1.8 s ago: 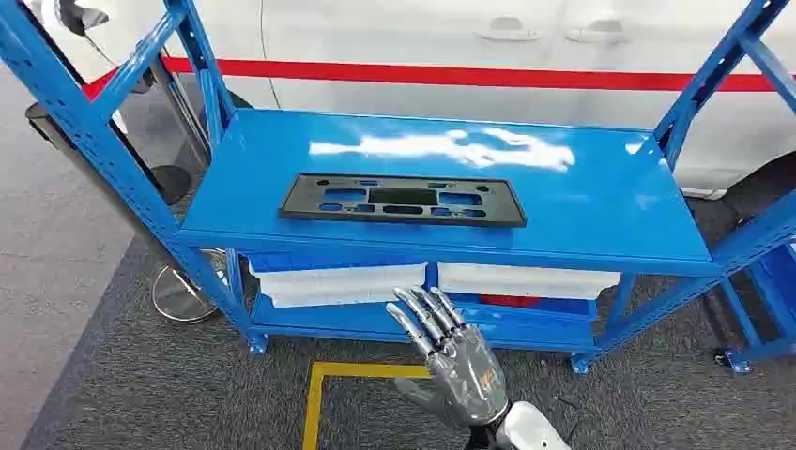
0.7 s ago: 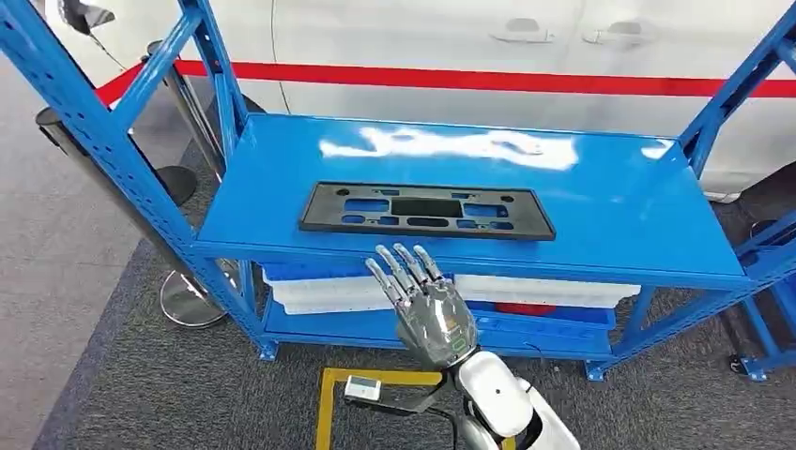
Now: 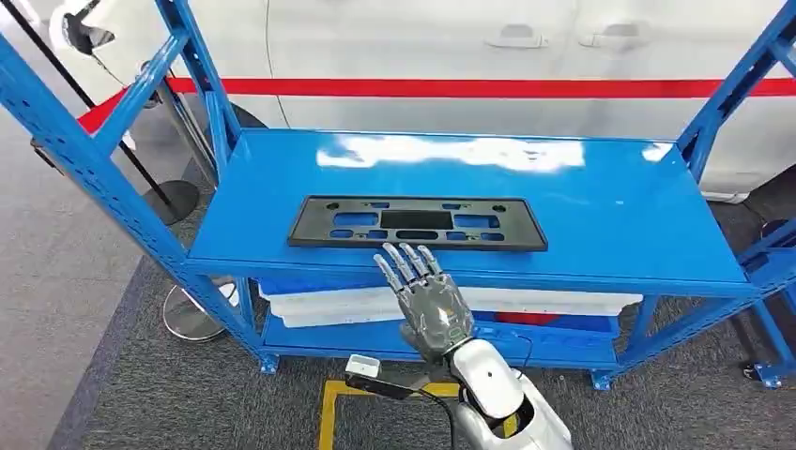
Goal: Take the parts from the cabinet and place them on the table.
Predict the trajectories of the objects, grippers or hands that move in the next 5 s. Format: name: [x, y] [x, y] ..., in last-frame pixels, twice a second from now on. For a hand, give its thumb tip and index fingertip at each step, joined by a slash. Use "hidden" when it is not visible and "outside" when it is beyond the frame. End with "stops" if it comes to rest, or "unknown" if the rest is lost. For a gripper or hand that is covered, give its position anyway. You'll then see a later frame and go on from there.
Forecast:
black license plate holder: [417, 224] [438, 231] [422, 241] [442, 246] [420, 260] [439, 267] [476, 207] [533, 203] [621, 280] [710, 357] [709, 368]
five-fingered robot hand: [402, 327]/[377, 256] [420, 322]/[402, 251] [432, 312]/[418, 240] [432, 307]/[418, 234] [432, 305]/[418, 232] [433, 292]/[425, 267] [466, 254]/[480, 239] [486, 231]/[512, 221] outside outside [709, 408]/[751, 410]

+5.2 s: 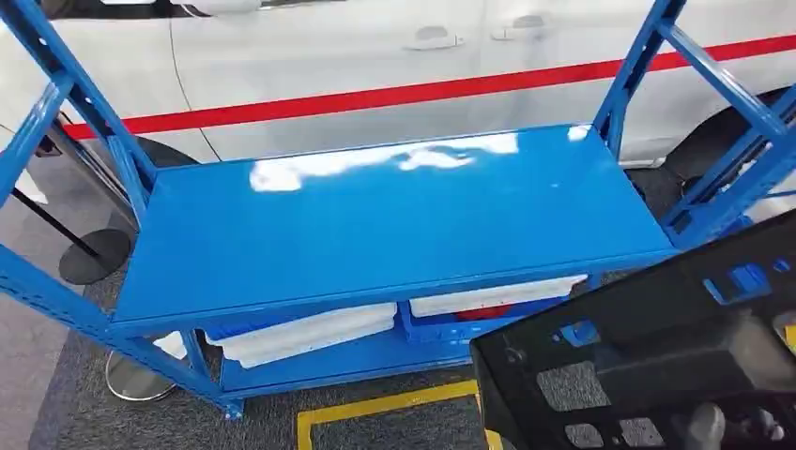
black license plate holder: [696, 363] [628, 319] [588, 287] [566, 264] [567, 265] [585, 276] [616, 286] [613, 283] [617, 286] [612, 286] [609, 285]
five-fingered robot hand: [709, 408]/[751, 410] [628, 377]/[665, 380] [572, 358]/[608, 359] [535, 341]/[571, 342] [536, 341]/[572, 342] [552, 351]/[588, 352] [583, 364]/[619, 367] stops

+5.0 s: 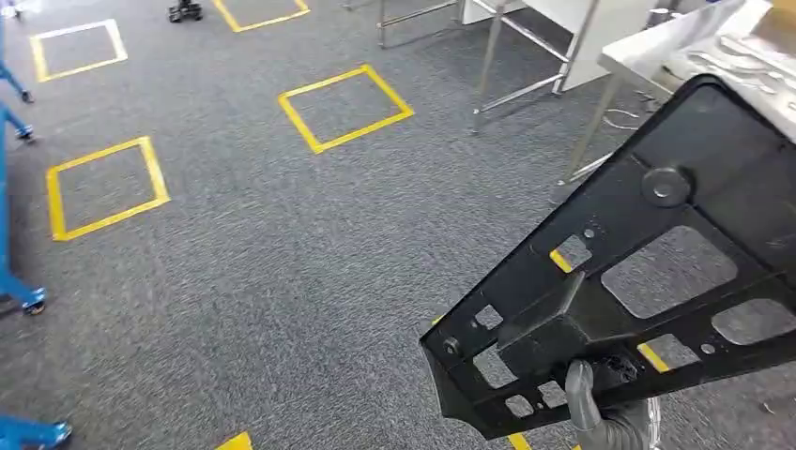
black license plate holder: [609, 285] [602, 284] [596, 285] [591, 264] [594, 210] [597, 155] [578, 149] [595, 147] [595, 158] [578, 169] [532, 177]
five-fingered robot hand: [578, 364]/[614, 368] [574, 367]/[610, 369] [570, 368]/[606, 370] [566, 348]/[602, 349] [567, 296]/[603, 293] [568, 244]/[604, 236] [585, 199]/[587, 162] [602, 186]/[580, 148] [596, 193]/[581, 159] [576, 201]/[563, 169] [536, 209]/[520, 175]

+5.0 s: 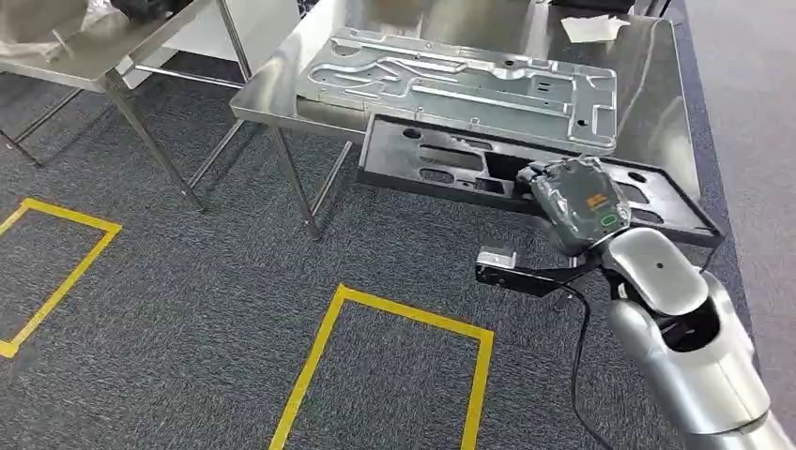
black license plate holder: [532, 177] [512, 186] [557, 186] [587, 196] [575, 203] [567, 193] [539, 222] [512, 246] [506, 244] [500, 244] [499, 243]
five-fingered robot hand: [536, 209]/[520, 175] [519, 220]/[502, 186] [557, 216]/[545, 180] [582, 224]/[573, 188] [567, 230]/[582, 196] [560, 219]/[576, 183] [531, 237]/[528, 208] [497, 259]/[488, 237] [479, 264]/[470, 224] [432, 296]/[434, 206] [464, 316]/[502, 186]

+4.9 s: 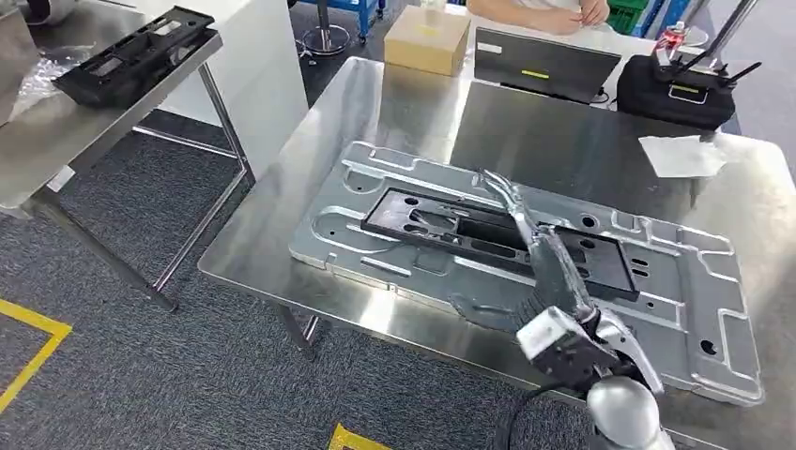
black license plate holder: [497, 242] [504, 246] [499, 247] [545, 246] [576, 240] [634, 244] [689, 240] [744, 237] [783, 236] hidden hidden
five-fingered robot hand: [451, 301]/[483, 173] [515, 379]/[578, 240] [611, 421]/[642, 280] [636, 418]/[627, 286] [645, 414]/[643, 295] [648, 402]/[654, 298] [620, 387]/[626, 293] [593, 372]/[598, 287] [517, 373]/[531, 318] outside outside

